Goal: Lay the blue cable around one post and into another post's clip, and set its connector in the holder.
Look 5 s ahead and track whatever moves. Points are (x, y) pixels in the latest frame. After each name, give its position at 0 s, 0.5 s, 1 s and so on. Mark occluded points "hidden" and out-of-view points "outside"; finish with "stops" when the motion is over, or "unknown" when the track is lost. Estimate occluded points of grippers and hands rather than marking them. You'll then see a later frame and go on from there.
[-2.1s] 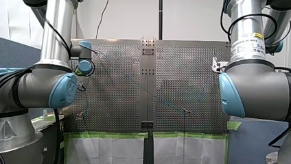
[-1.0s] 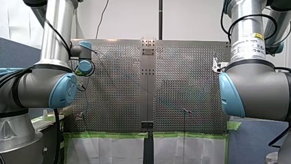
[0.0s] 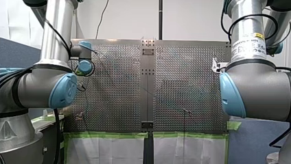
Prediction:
robot's left gripper: (87, 69) (87, 69) (87, 69) (87, 69) (87, 69) (87, 69) (88, 69) (88, 65) (88, 67) (83, 66) (80, 50)

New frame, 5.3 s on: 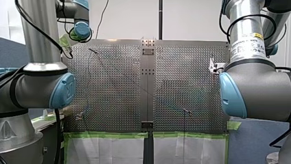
robot's left gripper: (82, 38) (86, 37) (85, 41) (86, 44) (86, 46) (86, 46) (87, 46) (87, 46) (87, 46) (87, 46) (90, 47)

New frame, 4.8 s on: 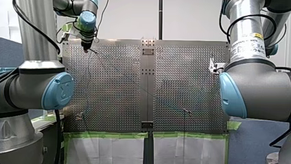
robot's left gripper: (87, 47) (98, 52) (109, 70) (111, 89) (116, 100) (117, 109) (133, 111) (141, 102) (135, 102) (124, 105) (124, 100)

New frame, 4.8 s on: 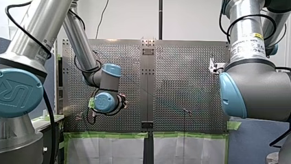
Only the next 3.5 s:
robot's left gripper: (123, 102) (125, 98) stops

